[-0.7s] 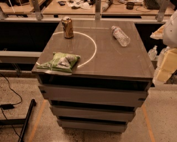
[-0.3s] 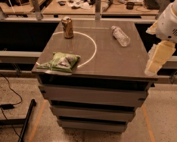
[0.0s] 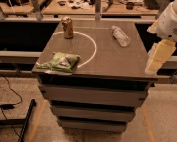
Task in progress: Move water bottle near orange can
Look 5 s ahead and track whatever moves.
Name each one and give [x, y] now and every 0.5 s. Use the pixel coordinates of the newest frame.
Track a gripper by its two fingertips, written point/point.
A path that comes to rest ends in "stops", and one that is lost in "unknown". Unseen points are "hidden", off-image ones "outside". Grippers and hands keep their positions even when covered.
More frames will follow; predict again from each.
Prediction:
robot gripper with yellow fingers: [149, 73]/[147, 31] [149, 59]/[153, 21] [141, 44]/[148, 20] [130, 34]/[139, 23] [123, 35]/[133, 27] [120, 36]/[129, 29] [117, 37]/[127, 29] [115, 37]/[124, 30] [113, 40]/[123, 32] [112, 42]/[121, 35] [114, 41]/[120, 35]

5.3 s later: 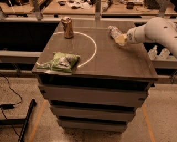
clear plastic water bottle: [118, 35] [115, 31] [107, 29] [98, 30] [92, 32] [88, 34] [86, 37] [85, 40] stops
robot gripper with yellow fingers: [115, 40]/[120, 35] [114, 36]/[119, 31] [106, 36]/[111, 30] [98, 36]/[102, 31] [93, 38]/[97, 32] [88, 39]/[92, 34] [84, 42]/[90, 35] [82, 44]/[89, 36] [82, 44]/[91, 36] [87, 42]/[96, 34] [91, 39]/[100, 33]

